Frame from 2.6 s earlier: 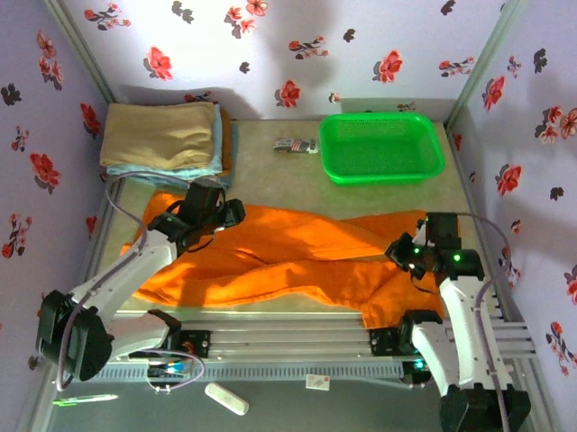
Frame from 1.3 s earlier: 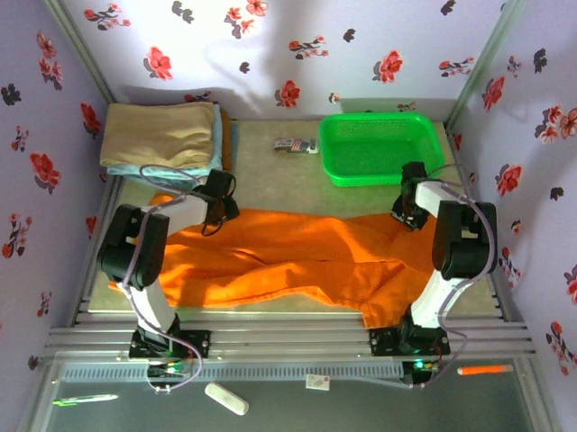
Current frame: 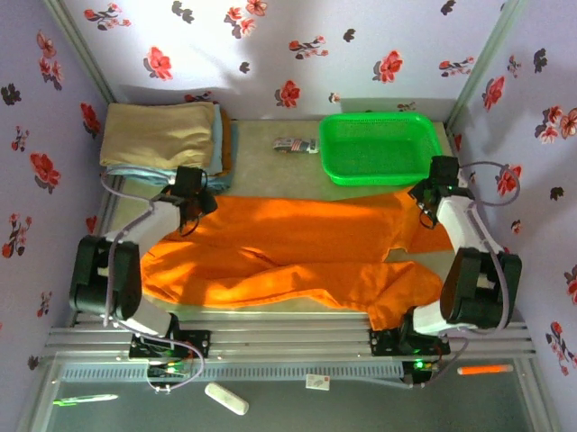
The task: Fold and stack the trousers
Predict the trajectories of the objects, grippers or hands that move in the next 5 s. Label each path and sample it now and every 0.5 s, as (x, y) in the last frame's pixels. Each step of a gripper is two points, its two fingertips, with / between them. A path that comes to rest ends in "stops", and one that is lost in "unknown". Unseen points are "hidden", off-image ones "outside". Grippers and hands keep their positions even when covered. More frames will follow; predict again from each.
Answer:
orange trousers: (288, 253) (287, 253) (285, 252) (282, 249) (279, 245) (274, 241) (273, 240) (273, 234) (271, 228) stops
robot's left gripper: (197, 208)/(209, 202) (200, 207)/(202, 206) (177, 207)/(178, 206) (186, 221)/(204, 203) (209, 228)/(227, 212) (204, 227)/(221, 209) (212, 243)/(234, 229) (209, 245)/(231, 232) (203, 237)/(225, 224) (202, 239)/(224, 225) (206, 243)/(228, 230)
robot's right gripper: (418, 194)/(431, 209) (369, 204)/(385, 216) (387, 212)/(402, 227) (386, 220)/(398, 234) (387, 213)/(396, 226) (388, 204)/(401, 219) (380, 262)/(397, 273) (387, 259)/(387, 259) (402, 201)/(402, 201) (388, 194)/(403, 206) (359, 237)/(373, 243)

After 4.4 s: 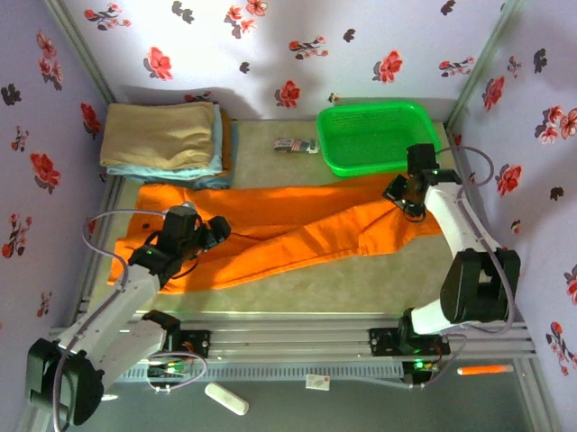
robot's left gripper: (202, 239)/(224, 225) (205, 244)/(227, 230) (207, 243)/(229, 229) (211, 241)/(231, 228) (243, 247)/(266, 241) (248, 250)/(273, 246) (239, 247)/(264, 242) (236, 246)/(261, 241) (232, 242)/(257, 237) (225, 244)/(247, 238) (274, 262)/(297, 267)
robot's right gripper: (390, 196)/(403, 206) (360, 231)/(374, 237) (364, 245)/(367, 246) (410, 237)/(411, 237) (433, 227)/(443, 244) (403, 242)/(412, 259) (416, 236)/(417, 238) (416, 207)/(416, 208) (412, 168)/(413, 168) (420, 245)/(425, 251) (408, 251)/(415, 261)

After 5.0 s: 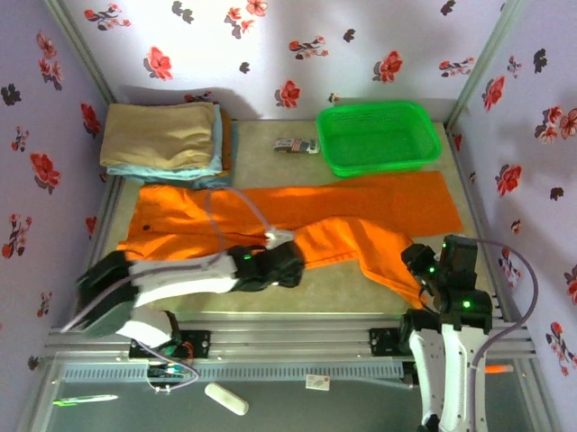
orange trousers: (280, 234) (280, 234) (280, 236) (280, 247) (280, 250) (279, 251) (259, 254) (251, 256) stops
robot's left gripper: (272, 263)/(295, 268) (308, 256)/(320, 262) (312, 264)/(313, 264) (298, 304)/(299, 304) (284, 284)/(310, 297) (267, 260)/(289, 258) (201, 257)/(221, 243) (191, 261)/(212, 246) (193, 258)/(213, 243) (195, 258)/(214, 243) (199, 259)/(220, 244)
robot's right gripper: (408, 251)/(415, 261) (403, 241)/(412, 252) (409, 228)/(417, 240) (405, 221)/(416, 238) (402, 224)/(415, 243) (404, 228)/(418, 247) (402, 231)/(416, 249) (381, 254)/(395, 267) (383, 258)/(386, 261) (405, 256)/(406, 256) (388, 254)/(402, 264)

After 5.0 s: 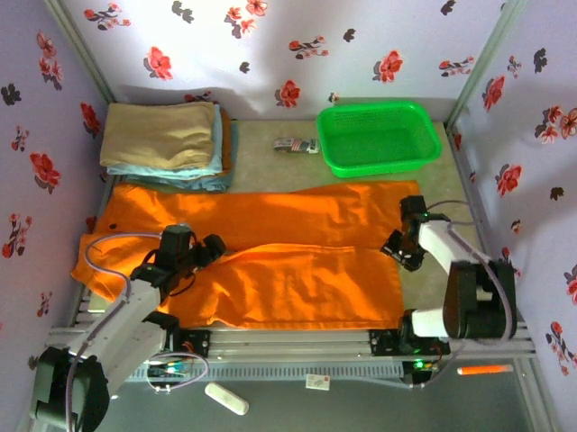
orange trousers: (252, 256) (253, 255) (261, 254) (262, 254) (263, 254) (273, 255) (283, 255) (292, 254) (314, 251) stops
robot's left gripper: (199, 259)/(220, 244) (201, 258)/(222, 243) (231, 266)/(253, 254) (224, 234)/(250, 220) (195, 238)/(220, 221) (182, 234)/(208, 215) (181, 249)/(206, 229) (193, 256)/(213, 236) (215, 274)/(234, 254) (165, 204)/(180, 188) (172, 210)/(188, 193)
robot's right gripper: (388, 254)/(402, 264) (396, 254)/(396, 255) (426, 253)/(426, 253) (406, 217)/(414, 222) (378, 220)/(378, 221) (404, 223)/(404, 223) (395, 213)/(406, 220) (391, 251)/(392, 252) (414, 231)/(418, 234) (374, 212)/(385, 218) (373, 215)/(384, 221)

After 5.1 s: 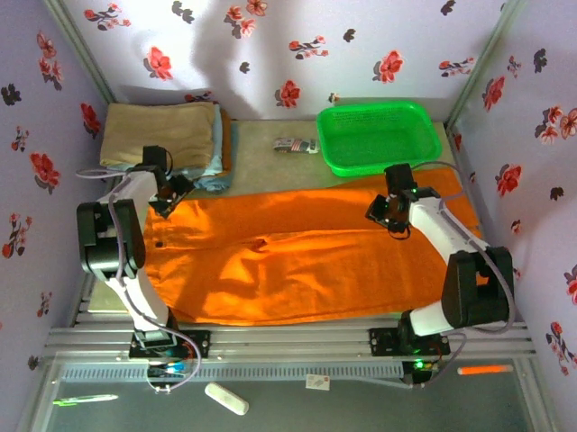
orange trousers: (318, 250) (319, 250) (324, 253) (330, 258) (330, 259) (330, 259) (327, 257) (323, 253) (318, 250) stops
robot's left gripper: (172, 210)/(188, 192) (185, 206)/(185, 206) (215, 247)/(216, 247) (210, 286)/(237, 280) (193, 255)/(223, 251) (172, 283)/(199, 276) (199, 283)/(200, 282) (174, 216)/(175, 216) (158, 192)/(159, 192) (162, 188)/(164, 187) (150, 199)/(179, 184)
robot's right gripper: (372, 216)/(384, 223) (368, 214)/(378, 220) (366, 215)/(376, 221) (365, 211)/(375, 218) (364, 210)/(374, 217) (361, 211)/(371, 218) (361, 211)/(371, 218) (361, 211)/(371, 218) (361, 213)/(371, 219) (361, 213)/(371, 220) (354, 214)/(362, 218)

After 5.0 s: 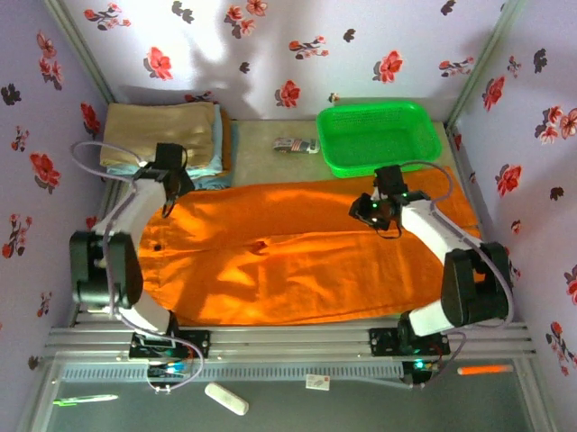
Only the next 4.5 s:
green plastic basket: (379, 138) (380, 134) (377, 132) (387, 129) (407, 128) (411, 131) stops
robot's left gripper: (150, 199)/(179, 184) (187, 239)/(208, 225) (185, 223)/(205, 205) (190, 228)/(212, 209) (165, 240)/(188, 216) (154, 298)/(167, 272) (173, 296)/(175, 293) (176, 285)/(176, 284) (175, 273)/(176, 272) (175, 266)/(175, 265)
robot's right gripper: (353, 214)/(361, 218) (316, 189)/(316, 189) (319, 186)/(321, 187) (334, 160)/(343, 163) (360, 159)/(371, 164) (355, 172)/(369, 178) (382, 211)/(397, 219) (403, 254)/(417, 267) (395, 290)/(408, 304) (391, 297)/(398, 306)

